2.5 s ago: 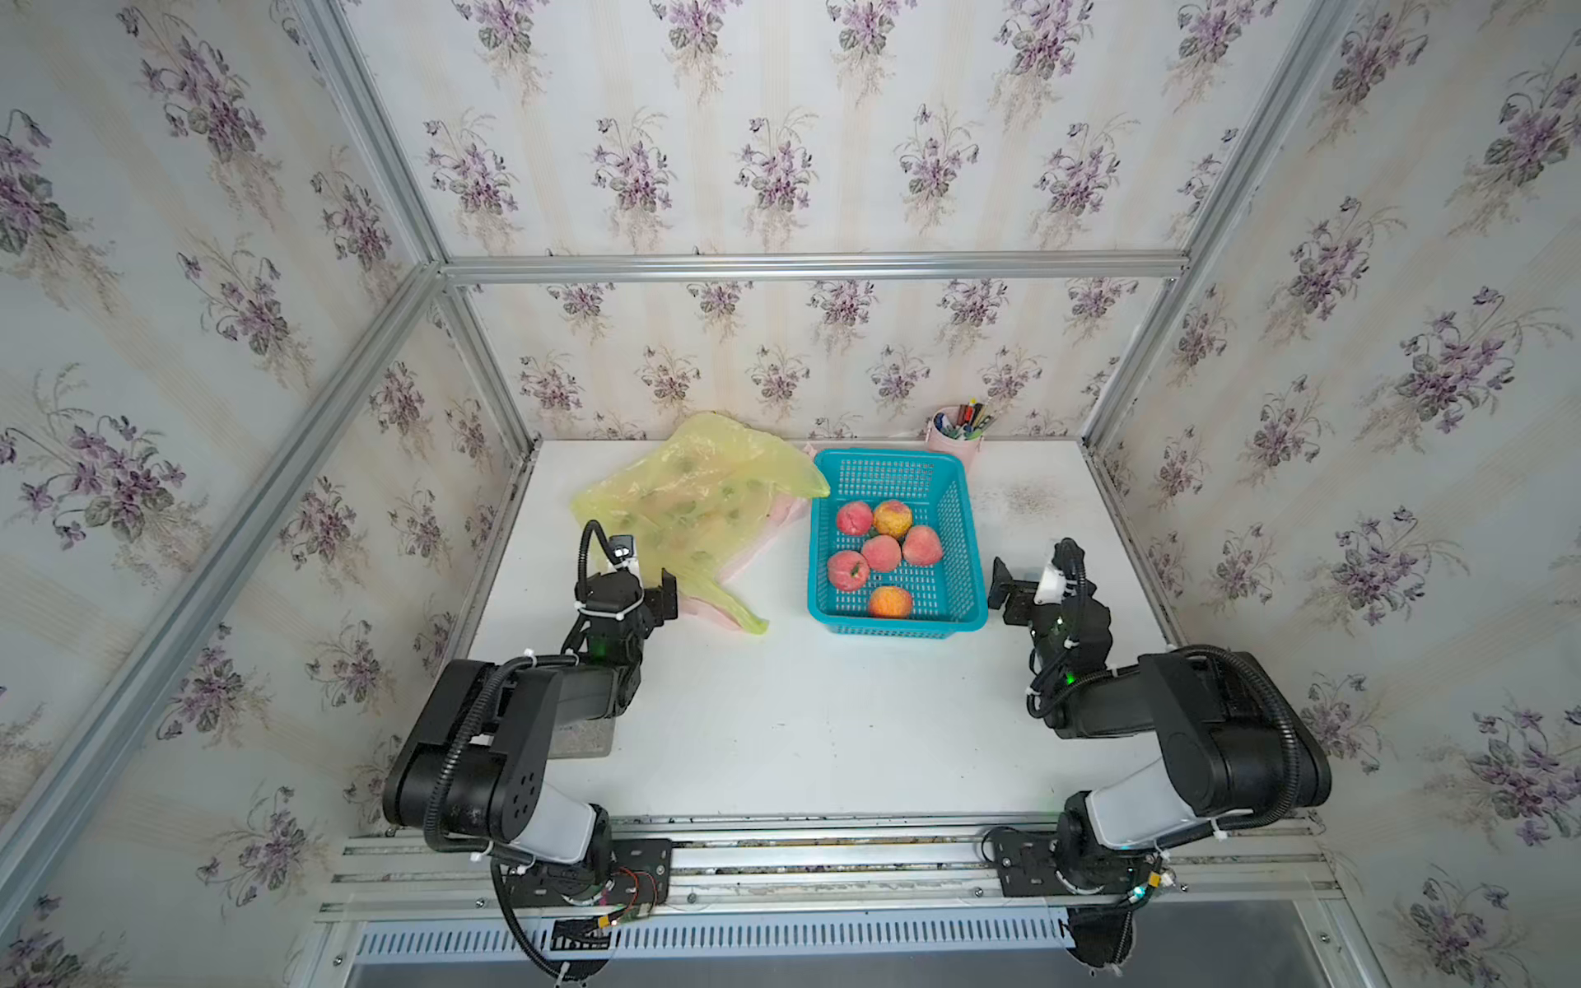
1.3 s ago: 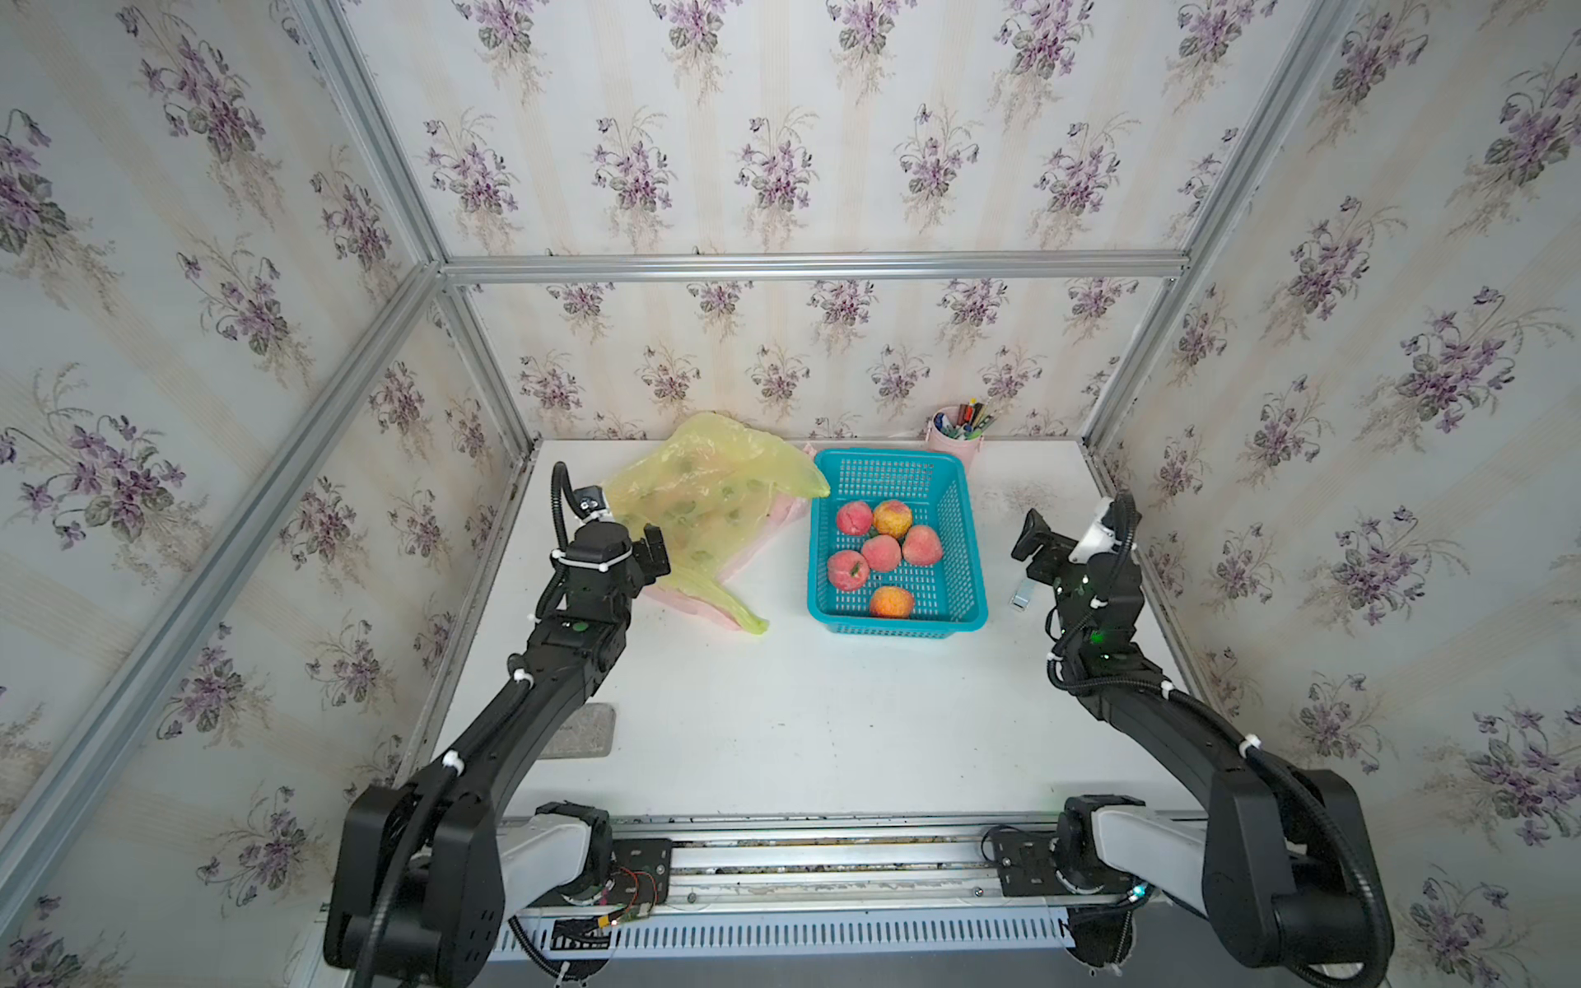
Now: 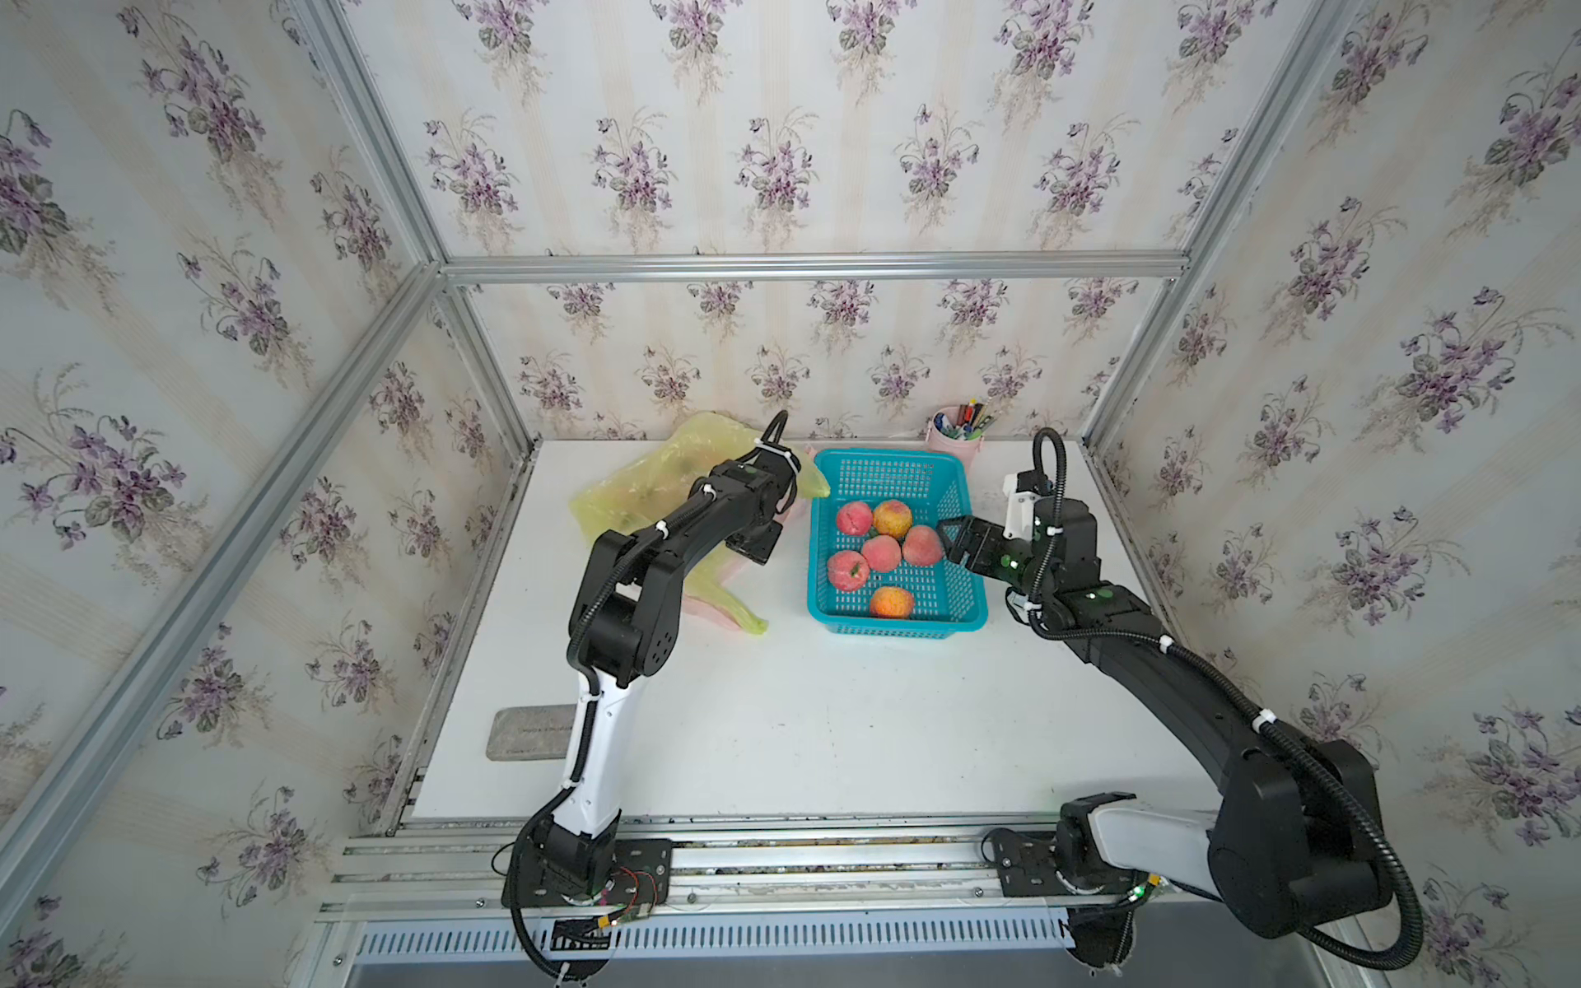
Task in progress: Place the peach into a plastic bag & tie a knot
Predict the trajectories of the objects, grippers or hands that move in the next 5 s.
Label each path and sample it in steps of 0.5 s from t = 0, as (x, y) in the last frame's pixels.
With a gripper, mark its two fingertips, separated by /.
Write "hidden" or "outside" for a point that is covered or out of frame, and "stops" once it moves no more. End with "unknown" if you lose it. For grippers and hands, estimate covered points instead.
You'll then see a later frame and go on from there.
yellow-green plastic bag: (699, 504) (709, 506) (720, 508) (732, 525) (745, 544) (753, 535) stops
small pink peach: (882, 553) (882, 553) (882, 553) (882, 553) (882, 552) (884, 548) (907, 537) (845, 500) (763, 533) (701, 551) (699, 551)
robot's left gripper: (724, 537)/(754, 552) (718, 537)/(730, 543) (718, 496)/(719, 497) (719, 478)/(720, 478) (760, 513)/(761, 513) (763, 492)/(764, 492) stops
robot's right gripper: (940, 524)/(981, 537) (942, 518)/(981, 531) (939, 505)/(977, 515) (879, 519)/(922, 523) (863, 549)/(906, 553) (862, 548)/(893, 553) (897, 523)/(928, 528) (824, 490)/(856, 489) (791, 477)/(837, 474) (903, 533)/(944, 540) (843, 550)/(885, 555)

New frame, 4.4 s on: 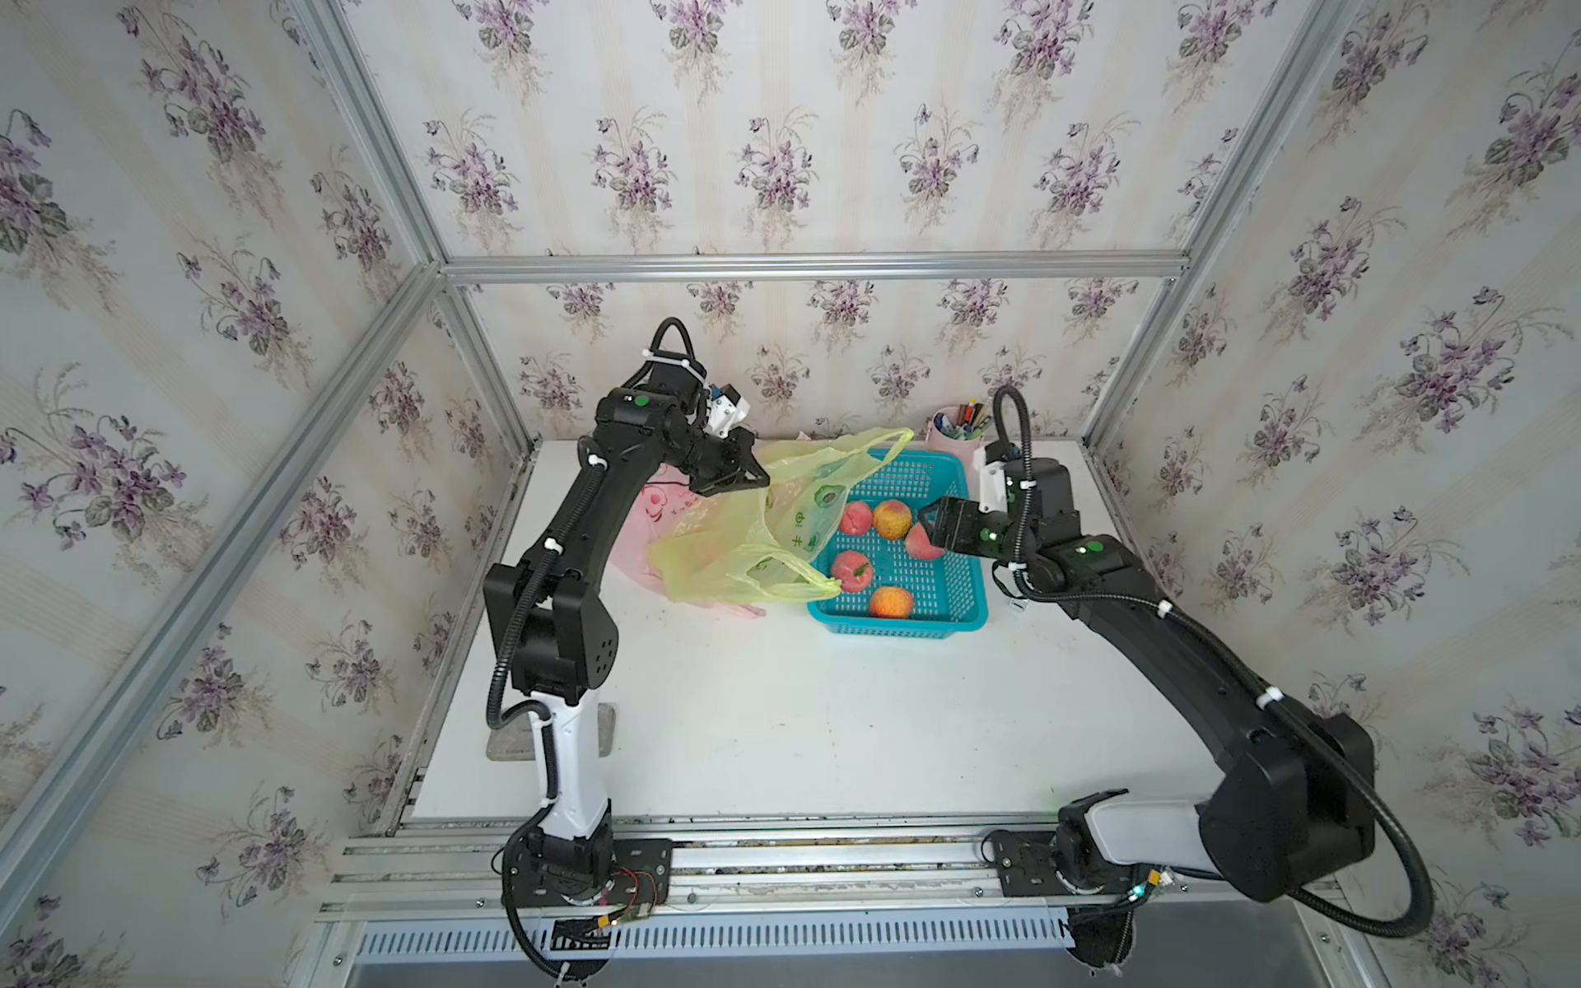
large pink peach: (852, 573) (852, 573) (850, 573) (895, 551) (857, 536) hidden (726, 553) stops
orange peach: (889, 603) (889, 603) (889, 603) (889, 603) (889, 603) (889, 603) (889, 603) (889, 603) (889, 603) (917, 561) (845, 534)
robot's right gripper: (919, 515)/(960, 522) (847, 545)/(889, 551) (837, 564)/(867, 567) (884, 536)/(910, 541) (832, 516)/(859, 511) (774, 493)/(821, 488) (916, 536)/(961, 538) (878, 578)/(926, 580) (873, 601)/(906, 602) (904, 552)/(931, 553) (828, 534)/(855, 526)

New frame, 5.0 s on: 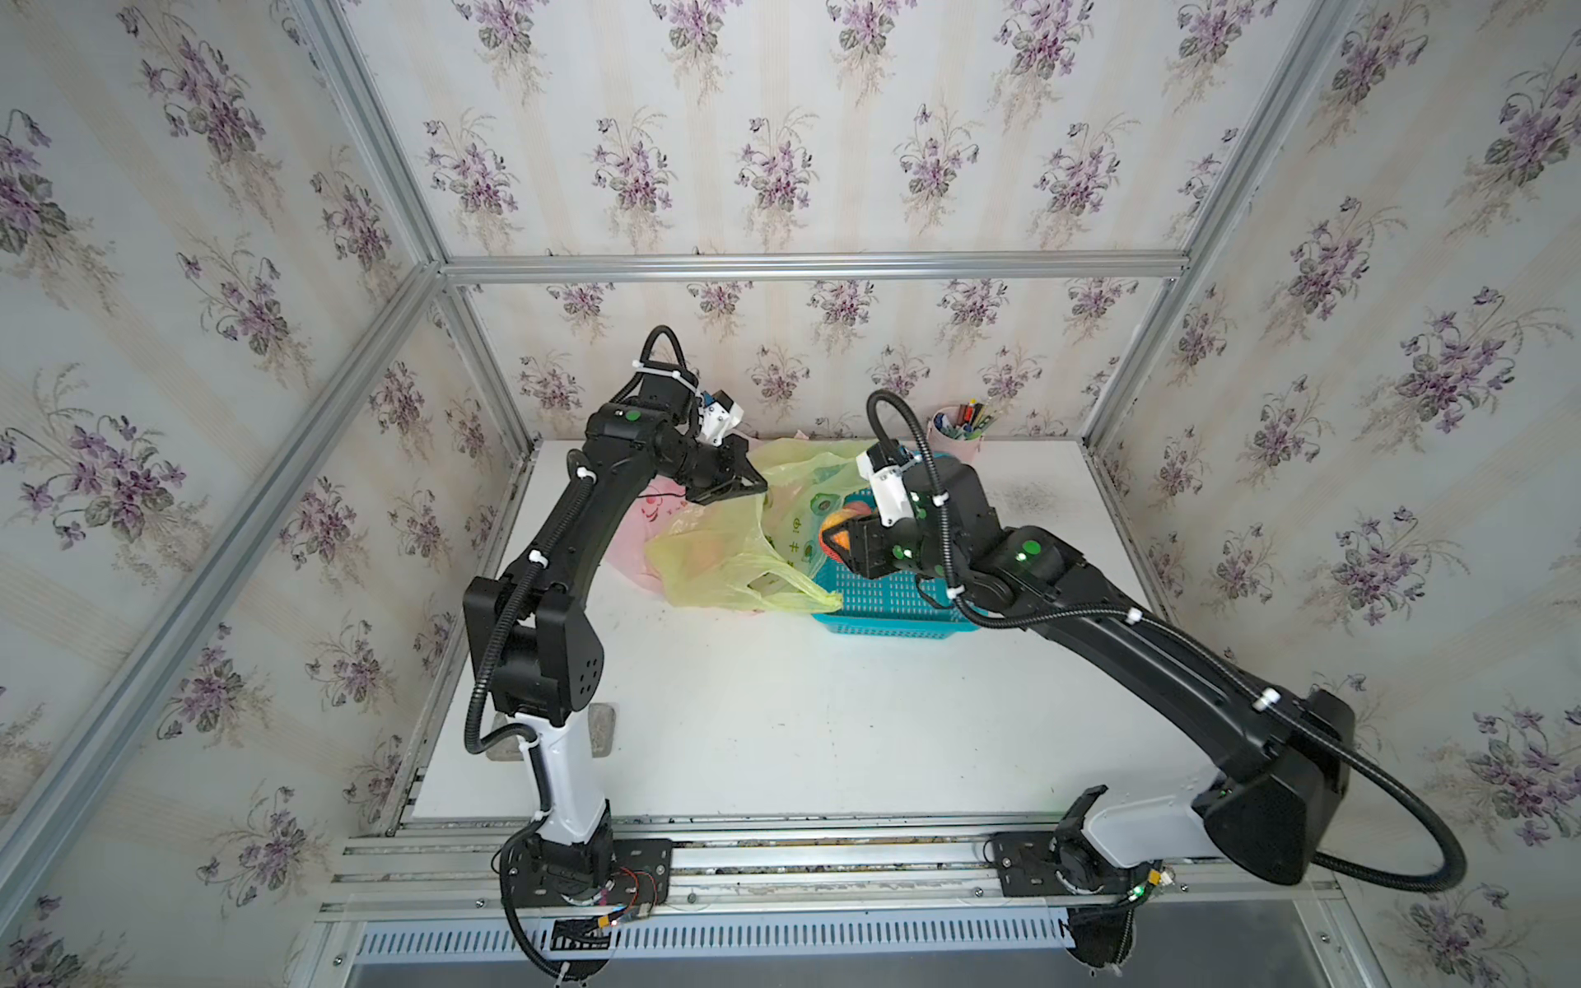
orange peach: (845, 534) (801, 537) (782, 541) (781, 543) (775, 539) (763, 524) hidden hidden hidden hidden hidden
robot's left gripper: (765, 487)/(766, 486) (764, 487)/(766, 486) (764, 489)/(766, 488) (764, 489)/(766, 488) (741, 489)/(766, 480) (699, 480)/(753, 502) (726, 458)/(784, 498) (757, 481)/(781, 495) stops
robot's right gripper: (828, 534)/(855, 526) (760, 508)/(809, 499) (828, 569)/(862, 550) (818, 606)/(843, 586) (819, 570)/(820, 569) (766, 480)/(767, 480) (749, 476)/(750, 476) (742, 478)/(742, 478) (860, 426)/(893, 426) (894, 402)/(929, 410) (884, 379)/(885, 380)

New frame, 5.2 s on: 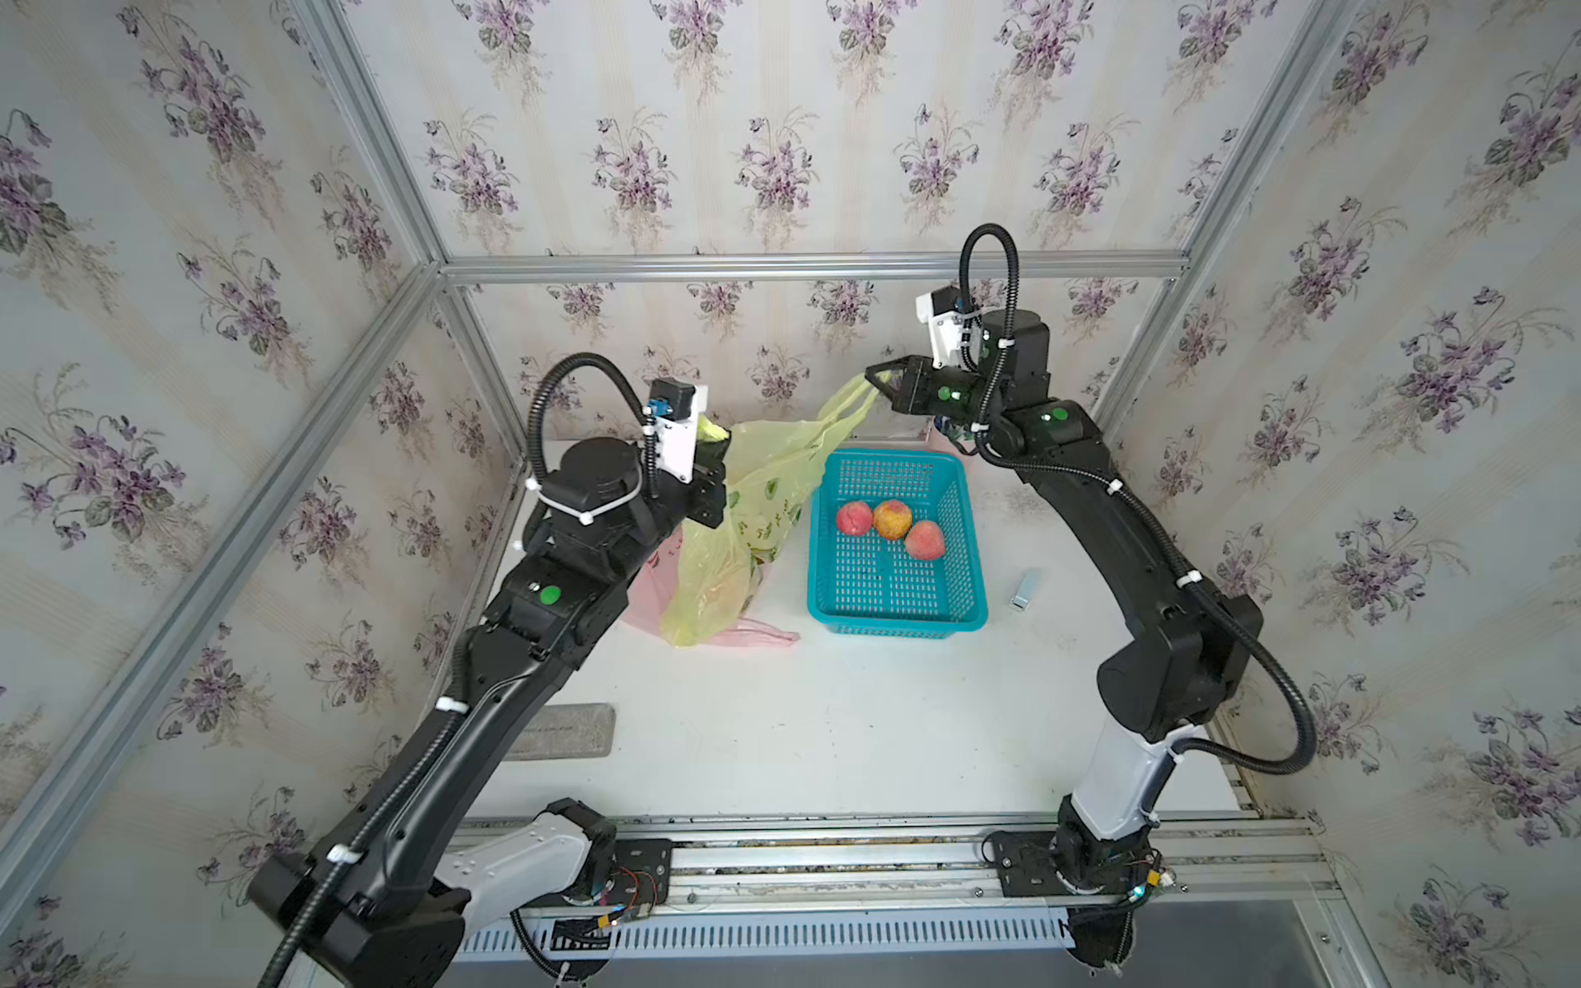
yellow-green plastic bag: (744, 511) (748, 569) (788, 623) (827, 650) (840, 644) (836, 648) (840, 649) (845, 643) (845, 634) (847, 611) (842, 600)
small pink peach: hidden hidden hidden (779, 714) (777, 693) (782, 686) (785, 682) (789, 677) (792, 673) (782, 657) (778, 647)
large pink peach: hidden hidden hidden (831, 714) (828, 704) (830, 698) (832, 696) (834, 692) (831, 685) (819, 674) (813, 666)
orange peach: hidden hidden hidden hidden (864, 714) (863, 709) (866, 708) (866, 705) (865, 702) (854, 689) (845, 681)
robot's left gripper: (723, 433)/(728, 435) (659, 462)/(667, 465) (744, 514)/(750, 519) (801, 550)/(803, 551) (818, 535)/(819, 536) (819, 534)/(821, 535) (815, 530)/(826, 538) (805, 550)/(816, 560) (811, 538)/(811, 539) (800, 502)/(800, 502) (798, 485)/(799, 485)
robot's right gripper: (866, 372)/(867, 372) (901, 436)/(902, 436) (972, 460)/(972, 459) (922, 534)/(924, 534) (854, 487)/(880, 469) (793, 504)/(807, 486) (789, 496)/(789, 495) (794, 465)/(795, 464) (824, 456)/(824, 456) (912, 516)/(954, 489) (965, 526)/(1026, 504)

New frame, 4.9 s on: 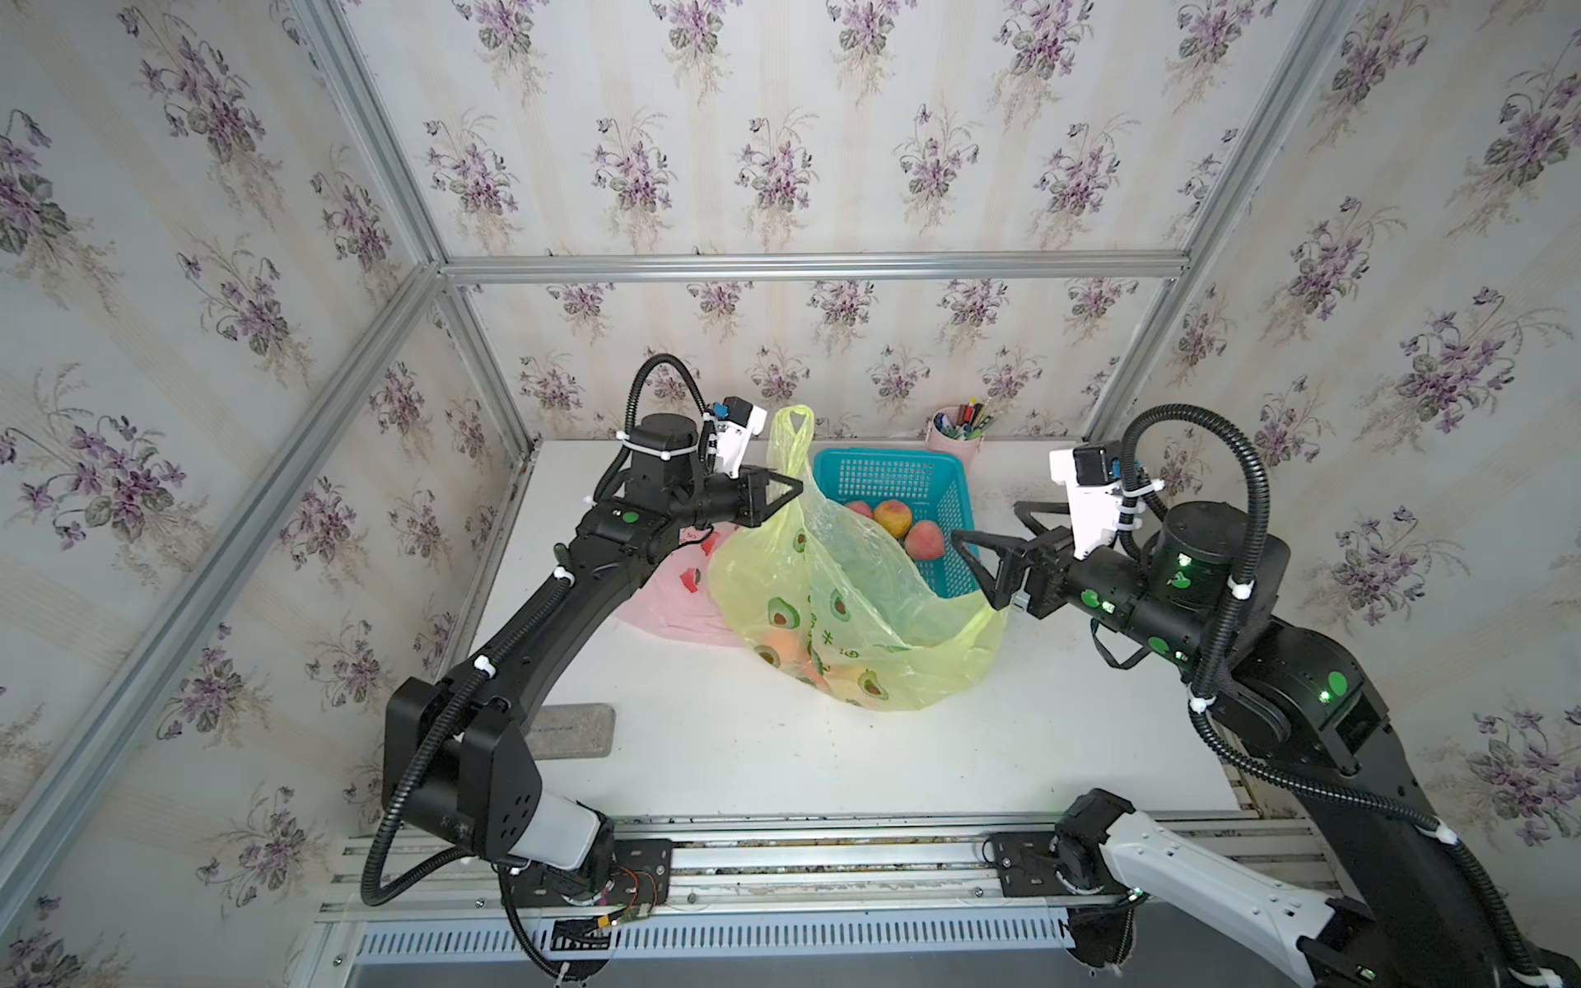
yellow-green plastic bag: (842, 600) (842, 598) (842, 598) (812, 618) (791, 628) stops
small pink peach: (778, 647) (776, 645) (776, 645) (767, 696) (750, 695) stops
large pink peach: (813, 667) (813, 664) (813, 664) (813, 701) stops
robot's left gripper: (800, 486)/(800, 486) (796, 481)/(796, 481) (797, 483)/(798, 483) (805, 538)/(806, 539) (811, 556)/(812, 557) (812, 563)/(815, 566) stops
robot's right gripper: (956, 532)/(1015, 507) (968, 564)/(1010, 537) (974, 560)/(978, 558) (864, 495)/(865, 494) (797, 515)/(798, 514) (791, 509)/(792, 508) (793, 520)/(793, 520) stops

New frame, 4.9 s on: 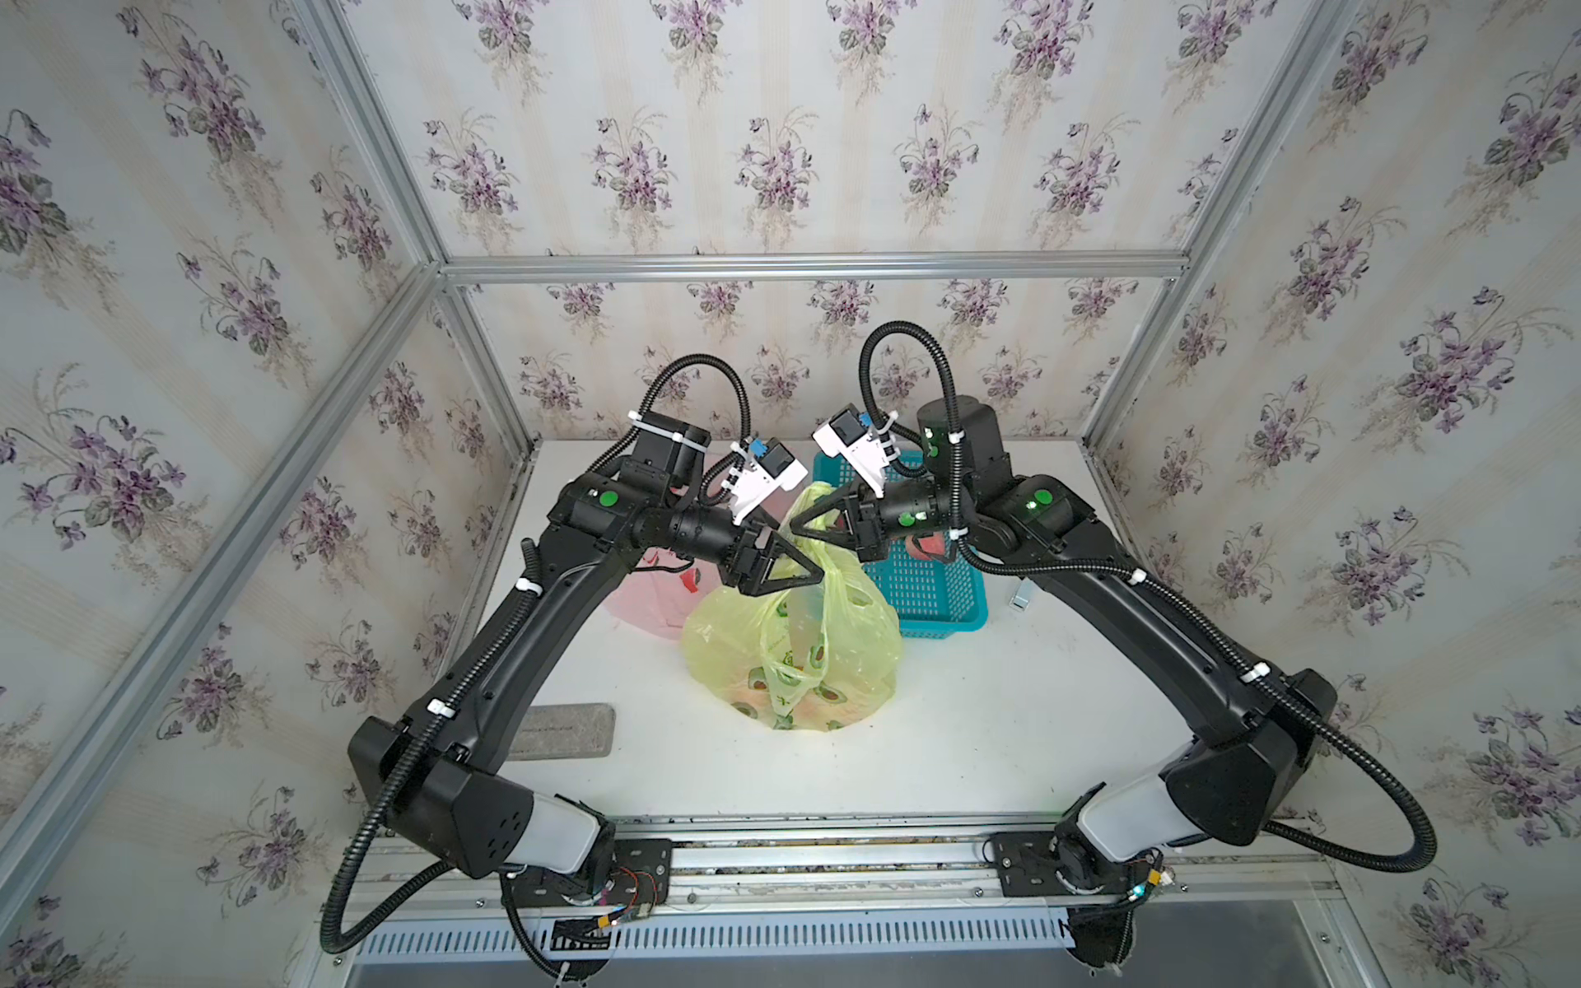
robot's left gripper: (806, 552)/(821, 577) (811, 556)/(823, 576) (817, 565)/(819, 567) (818, 564)/(818, 564) (818, 564)/(818, 564) (817, 564)/(818, 565) (812, 568)/(817, 573) (812, 560)/(813, 560) (794, 545)/(794, 545) stops
robot's right gripper: (793, 526)/(794, 525) (786, 523)/(786, 522) (781, 525)/(781, 525) (845, 503)/(859, 489) (816, 497)/(823, 489) (810, 502)/(820, 493) (818, 495)/(818, 495) (830, 493)/(831, 492) (796, 585)/(797, 584) (776, 596)/(777, 596) (781, 583)/(782, 582)

